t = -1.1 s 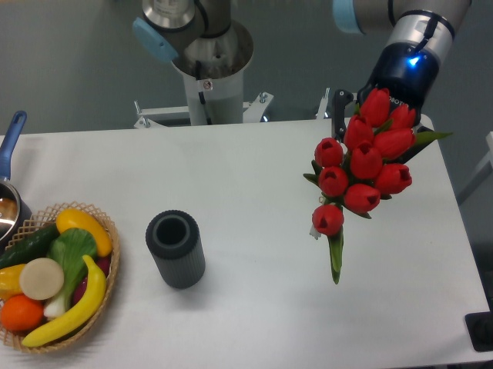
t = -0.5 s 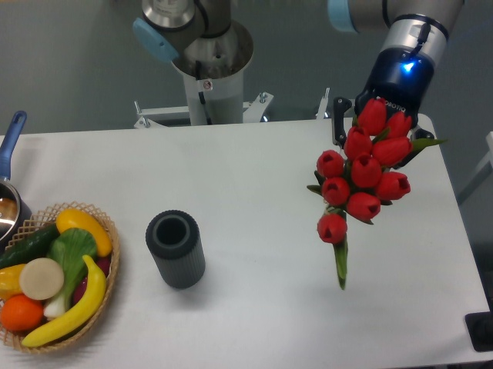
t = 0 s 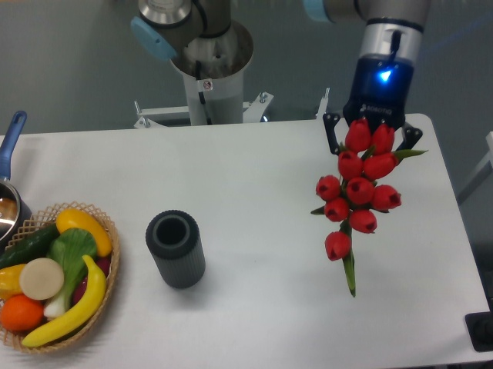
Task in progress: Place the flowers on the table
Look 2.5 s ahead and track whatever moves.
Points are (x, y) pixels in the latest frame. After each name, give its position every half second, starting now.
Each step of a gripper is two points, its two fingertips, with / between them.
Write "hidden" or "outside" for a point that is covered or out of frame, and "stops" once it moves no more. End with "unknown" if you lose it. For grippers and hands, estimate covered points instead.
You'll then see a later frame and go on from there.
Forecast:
red tulip bouquet: (359, 192) (338, 220) (318, 240) (300, 257) (287, 260) (273, 254)
gripper: (370, 188)/(344, 183) (354, 211)/(332, 207) (339, 227)/(320, 222) (320, 247)/(303, 240) (329, 256)/(291, 238) (388, 223)/(341, 212)

